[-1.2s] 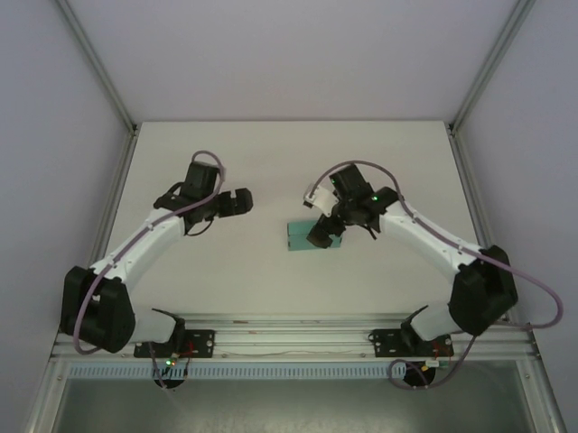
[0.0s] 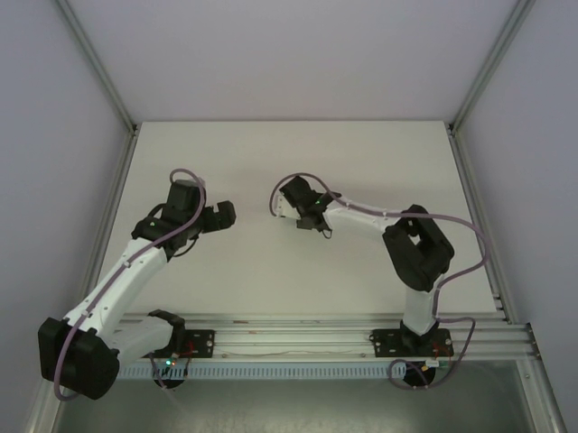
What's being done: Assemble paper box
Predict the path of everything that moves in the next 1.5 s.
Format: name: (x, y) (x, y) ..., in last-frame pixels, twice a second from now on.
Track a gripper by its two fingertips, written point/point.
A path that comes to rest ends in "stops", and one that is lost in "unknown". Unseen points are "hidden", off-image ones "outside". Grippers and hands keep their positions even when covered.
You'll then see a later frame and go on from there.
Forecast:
robot's left gripper: (198, 215)/(230, 210) (197, 215)/(229, 209) (171, 207)/(203, 198) (158, 209)/(190, 201)
robot's right gripper: (304, 216)/(302, 202) (306, 258)/(301, 227) (357, 212)/(387, 193) (393, 208)/(426, 212)

